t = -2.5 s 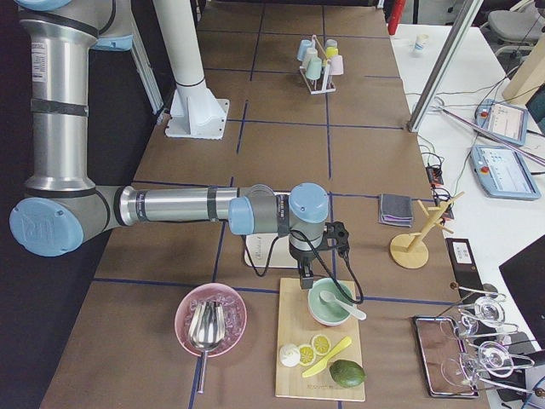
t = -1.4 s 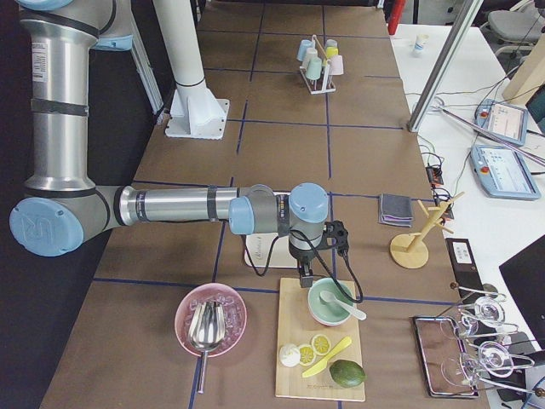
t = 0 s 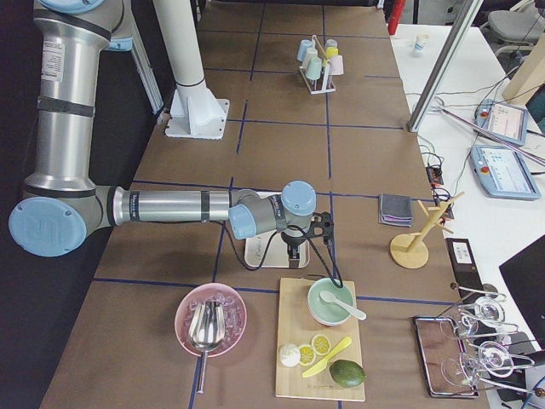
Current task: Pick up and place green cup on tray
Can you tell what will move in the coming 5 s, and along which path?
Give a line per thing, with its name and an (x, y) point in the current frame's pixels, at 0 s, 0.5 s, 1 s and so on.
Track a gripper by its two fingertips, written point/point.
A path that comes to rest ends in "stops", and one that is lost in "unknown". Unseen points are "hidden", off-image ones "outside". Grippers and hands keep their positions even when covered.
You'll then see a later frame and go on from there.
cream rectangular tray: (278, 229) (278, 229) (278, 229) (278, 229) (278, 228) (281, 224) (285, 212) (293, 174) (299, 140) (298, 126) (297, 119)
robot's right gripper: (289, 237)/(290, 263) (282, 245)/(280, 269) (279, 253)/(277, 274) (277, 257)/(276, 275) (277, 262)/(276, 273) (279, 264)/(279, 266) (285, 247)/(285, 249) (298, 204)/(298, 205) (301, 164)/(301, 165) (298, 144)/(298, 145) (294, 139)/(294, 140)

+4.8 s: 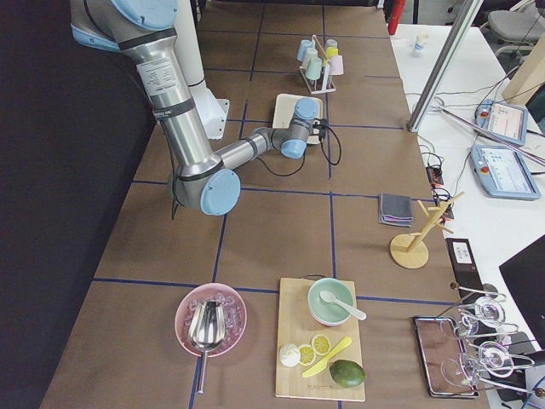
robot's left gripper: outside/(312, 4) outside/(312, 4) (315, 6)/(313, 12) (314, 18)/(307, 24) (310, 38)/(298, 45) (312, 42)/(298, 52) (306, 48)/(291, 59) (307, 51)/(291, 61) (311, 58)/(296, 62) (314, 66)/(298, 67) (314, 67)/(298, 66)
robot's right gripper: (296, 140)/(296, 141) (294, 137)/(293, 140) (299, 125)/(297, 140) (308, 127)/(304, 147) stops

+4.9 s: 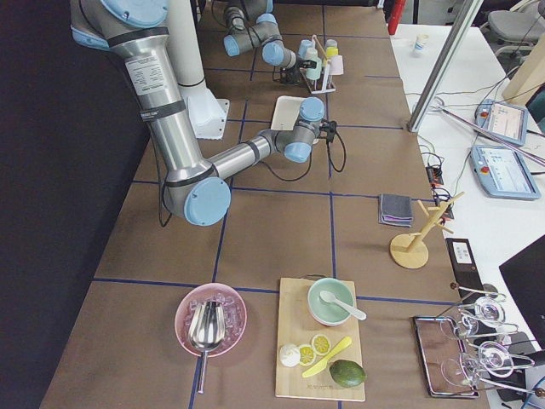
robot's left gripper: (314, 68)/(298, 67) (316, 68)/(301, 64) (318, 70)/(304, 64) (319, 74)/(305, 67) (320, 74)/(306, 67) (319, 74)/(305, 67) (320, 75)/(307, 67) (321, 74)/(307, 66) stops

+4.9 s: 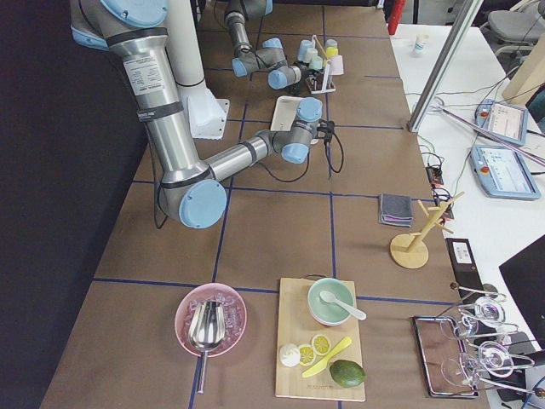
green cup: (315, 66) (315, 59) (315, 52) (315, 57) (316, 67) (317, 77) (315, 84) (314, 90) (312, 95) (310, 99) (307, 106)
robot's left gripper: (321, 72)/(311, 66) (322, 67)/(312, 61) (321, 58)/(311, 52) (320, 52)/(309, 50) (322, 62)/(310, 68) (323, 72)/(313, 83) (324, 86)/(315, 97) (319, 92)/(310, 102) (317, 93)/(309, 103) (314, 99)/(306, 108) (310, 103)/(302, 113)

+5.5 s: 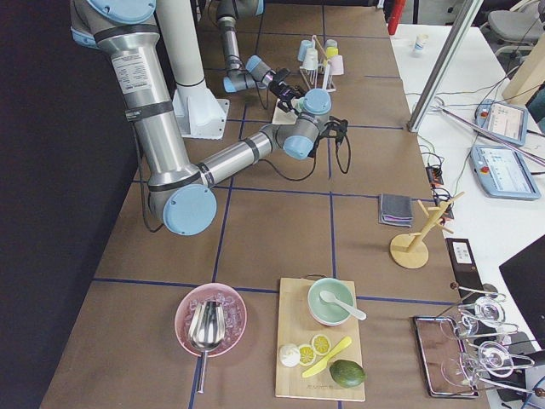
robot's left gripper: (309, 106)/(300, 115) (308, 107)/(299, 116) (308, 107)/(299, 116) (309, 107)/(300, 116) (309, 106)/(299, 116) (309, 105)/(299, 116) (309, 104)/(298, 116) (311, 98)/(298, 110) (322, 85)/(309, 98) (343, 75)/(332, 88) (353, 47)/(343, 59)

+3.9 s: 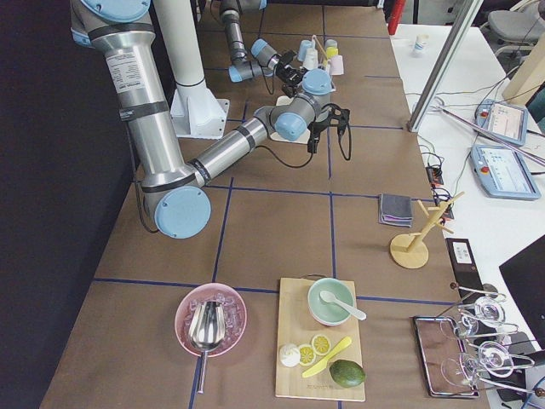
robot's left gripper: (317, 88)/(305, 100) (339, 77)/(328, 91) (352, 55)/(342, 67) (349, 21)/(344, 30) (331, 6)/(331, 15) outside/(322, 3) outside/(313, 3) outside/(308, 4) outside/(303, 3) outside/(298, 2) outside/(297, 3)
robot's right gripper: (320, 132)/(314, 152) (322, 133)/(316, 153) (324, 136)/(318, 156) (329, 147)/(324, 168) (326, 175)/(324, 197) (318, 204)/(319, 229) (300, 233)/(304, 260) (288, 259)/(292, 289) (288, 262)/(292, 293) stops

